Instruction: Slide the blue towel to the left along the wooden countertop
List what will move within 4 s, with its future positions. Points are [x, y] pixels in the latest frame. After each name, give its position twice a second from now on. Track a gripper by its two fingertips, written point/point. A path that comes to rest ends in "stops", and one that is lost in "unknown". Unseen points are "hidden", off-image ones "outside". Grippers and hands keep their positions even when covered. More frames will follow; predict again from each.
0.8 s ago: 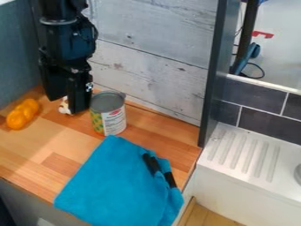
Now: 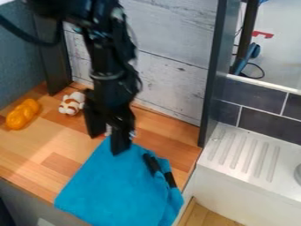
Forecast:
blue towel: [121, 190] [121, 190] [121, 190] [107, 190] [80, 186] [60, 175] [51, 168] [44, 164] [40, 162]
black robot gripper: [95, 136]/[119, 153] [97, 165]/[121, 181] [98, 194]/[122, 209] [83, 195]/[108, 210] [55, 191]/[80, 204] [40, 178]/[64, 189] [36, 156]/[60, 167] [33, 134]/[57, 146] [32, 121]/[55, 133]

